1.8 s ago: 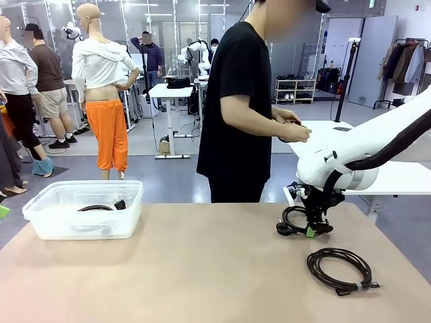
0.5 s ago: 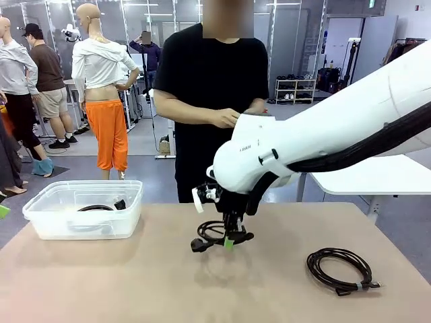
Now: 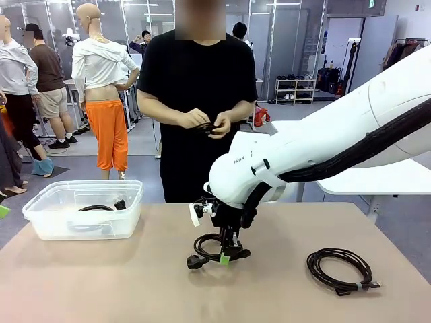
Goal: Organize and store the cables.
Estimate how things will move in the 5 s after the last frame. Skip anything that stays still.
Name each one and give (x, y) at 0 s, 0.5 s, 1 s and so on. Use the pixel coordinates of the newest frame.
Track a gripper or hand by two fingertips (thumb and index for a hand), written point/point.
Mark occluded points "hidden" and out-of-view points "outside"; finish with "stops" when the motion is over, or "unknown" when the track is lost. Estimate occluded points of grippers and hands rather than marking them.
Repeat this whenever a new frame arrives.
coiled black cable with gold connector: (207, 127) (206, 126) (207, 128) (213, 131) (215, 130) (217, 130) (218, 129) (218, 125) (217, 119) (215, 112) (214, 109)
hand on the left: (207, 121)/(209, 123) (203, 121)/(205, 126) (205, 122)/(206, 129) (212, 125)/(213, 131) (211, 124)/(213, 131) (214, 125)/(216, 131) (216, 124)/(218, 131) (216, 121)/(219, 127) (216, 114)/(218, 119) (214, 104)/(215, 108) (214, 101)/(215, 104)
hand on the right: (215, 124)/(212, 131) (210, 123)/(208, 129) (210, 124)/(209, 130) (217, 128)/(215, 134) (219, 125)/(218, 131) (220, 126)/(219, 132) (221, 126)/(219, 132) (221, 122)/(219, 128) (219, 115)/(217, 121) (217, 105)/(213, 113) (216, 102)/(214, 110)
robot's left gripper: (4, 215)/(2, 200) (14, 214)/(13, 200) (79, 212)/(74, 199) (167, 230)/(152, 213) (215, 258)/(197, 235) (226, 271)/(211, 246) (225, 269)/(210, 244) (221, 278)/(215, 250) (227, 279)/(220, 253) (227, 277)/(221, 259) (226, 272)/(225, 268)
robot's right gripper: (222, 257)/(224, 267) (224, 244)/(226, 259) (284, 211)/(289, 232) (378, 206)/(382, 227) outside outside stops

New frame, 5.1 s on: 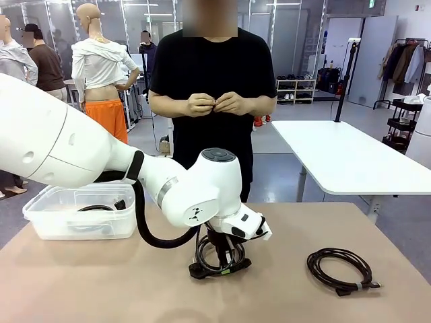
coiled black power cord: (220, 256) (220, 245) (192, 220) (160, 204) (126, 189) (107, 185) (97, 188) (88, 191) (92, 205) (93, 210) (94, 211)
coiled black cable with gold connector: (214, 108) (215, 108) (214, 111) (215, 114) (215, 118) (215, 131) (215, 150) (215, 168) (238, 223) (245, 242) (249, 250)
hand on the left: (213, 100)/(215, 104) (214, 100)/(215, 104) (213, 104)/(214, 107) (214, 108)/(215, 111) (214, 112)/(217, 116) (211, 126)/(213, 132) (206, 146)/(206, 155) (200, 166)/(199, 178) (187, 189)/(185, 194) (189, 192)/(187, 198) (190, 191)/(189, 199)
hand on the right: (216, 102)/(214, 110) (216, 102)/(215, 110) (215, 104)/(215, 111) (216, 108)/(217, 114) (216, 112)/(218, 117) (220, 126)/(224, 130) (225, 147)/(232, 150) (230, 168)/(240, 170) (249, 217)/(262, 222) (258, 238)/(271, 245) (264, 240)/(274, 250)
robot's left gripper: (226, 271)/(225, 268) (226, 256)/(225, 253) (196, 233)/(196, 230) (129, 197)/(130, 194) (100, 192)/(101, 189) (102, 193)/(103, 190) (83, 190)/(84, 188) (81, 197)/(82, 195) (78, 205)/(84, 191) (79, 203)/(86, 185) (76, 204)/(84, 184)

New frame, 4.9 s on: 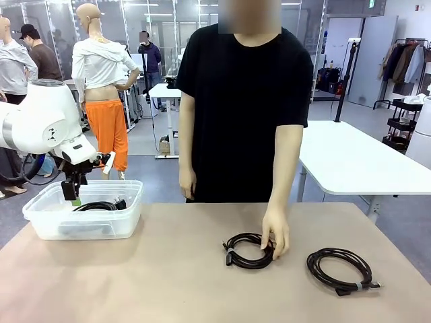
hand on the left: (193, 191)/(193, 199) (178, 190)/(175, 196) (180, 201)/(176, 207) (181, 200)/(177, 207) (187, 194)/(184, 201) (192, 183)/(189, 189) (182, 184)/(178, 189) (168, 183)/(164, 187) (162, 185)/(158, 189) (164, 191)/(160, 195) (165, 192)/(161, 196)
hand on the right: (263, 248)/(275, 258) (269, 209)/(272, 216) (263, 182)/(267, 185) (261, 180)/(263, 183) (266, 184)/(268, 188) (268, 193)/(271, 196) (250, 191)/(253, 194) (225, 189)/(229, 191) (221, 188)/(225, 191) (228, 191)/(232, 194) (228, 193)/(232, 195)
robot's left gripper: (76, 204)/(84, 184) (77, 204)/(85, 185) (79, 201)/(86, 182) (55, 201)/(60, 181) outside/(0, 206) outside outside outside outside outside (62, 209)/(65, 193)

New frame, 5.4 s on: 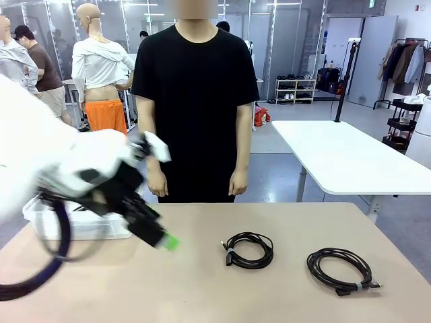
coiled black cable with gold connector: (249, 250) (249, 250) (249, 250) (249, 250) (249, 250) (249, 250) (249, 250) (249, 251) (247, 250) (238, 241) (228, 231)
robot's left gripper: (167, 240)/(153, 215) (226, 247)/(205, 224) (242, 242)/(218, 223) (244, 241)/(219, 223) (235, 232)/(204, 227) (249, 242)/(218, 241) (246, 247)/(216, 246) (230, 251)/(229, 251) (233, 252)/(227, 252) (230, 229)/(225, 229) (205, 221)/(200, 220)

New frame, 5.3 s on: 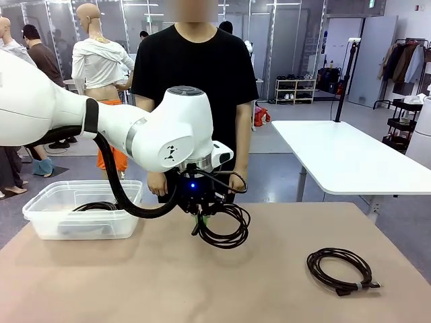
coiled black cable with gold connector: (223, 225) (191, 201) (153, 181) (117, 185) (88, 192) (91, 202) (94, 206) stops
robot's left gripper: (205, 222)/(200, 221) (201, 215)/(196, 214) (142, 176)/(138, 175) (93, 179)/(89, 178) (73, 188)/(69, 187) (80, 203)/(67, 202) (85, 196)/(61, 194) (84, 195)/(58, 192) (84, 195)/(59, 193) (84, 195)/(59, 193) (85, 189)/(61, 187)

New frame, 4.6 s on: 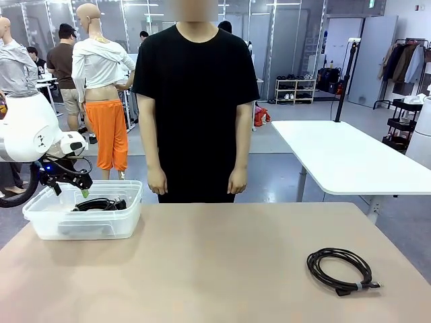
robot's left gripper: (84, 195)/(59, 193) (81, 187)/(57, 186) (30, 205)/(13, 199) outside outside stops
robot's right gripper: outside outside outside outside outside outside outside (394, 223)/(405, 248) (346, 248)/(360, 272) (347, 272)/(361, 298) (350, 276)/(366, 304)

